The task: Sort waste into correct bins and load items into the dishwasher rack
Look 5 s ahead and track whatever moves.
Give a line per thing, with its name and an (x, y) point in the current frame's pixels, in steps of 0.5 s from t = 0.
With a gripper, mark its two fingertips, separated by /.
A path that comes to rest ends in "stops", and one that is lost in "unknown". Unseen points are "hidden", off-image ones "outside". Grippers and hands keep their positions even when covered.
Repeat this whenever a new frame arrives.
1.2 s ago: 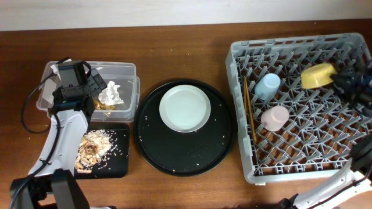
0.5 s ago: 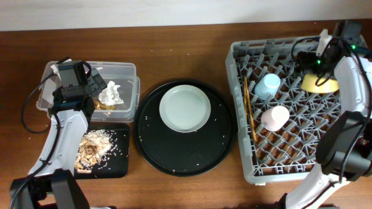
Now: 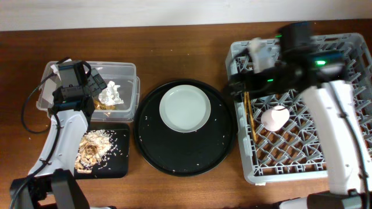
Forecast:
pale grey plate: (185, 108) (201, 89) (226, 71) (309, 72) (298, 74) stops
robot's left gripper: (65, 90)/(91, 75) (65, 90)/(91, 75) (65, 90)/(91, 74) (65, 90)/(91, 74) (65, 90)/(91, 75) (65, 90)/(91, 75) (65, 90)/(91, 75) (65, 90)/(91, 74) (65, 90)/(91, 75) (65, 90)/(91, 75) (73, 92)/(104, 78)
robot's right gripper: (223, 91)/(248, 86) (202, 103)/(209, 101) (296, 53)/(296, 53) (350, 54)/(351, 54) (297, 58)/(320, 50) (232, 56)/(255, 54) (233, 55)/(256, 51) (309, 197)/(370, 166) (251, 130)/(283, 120) (265, 126)/(296, 125) (265, 126)/(296, 125)

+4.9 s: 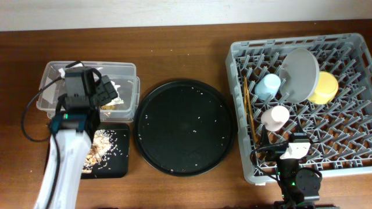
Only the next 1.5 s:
robot's left gripper: (73, 95)/(102, 81) (70, 142)/(102, 130) (90, 135)/(119, 129) (92, 133)/(124, 131)

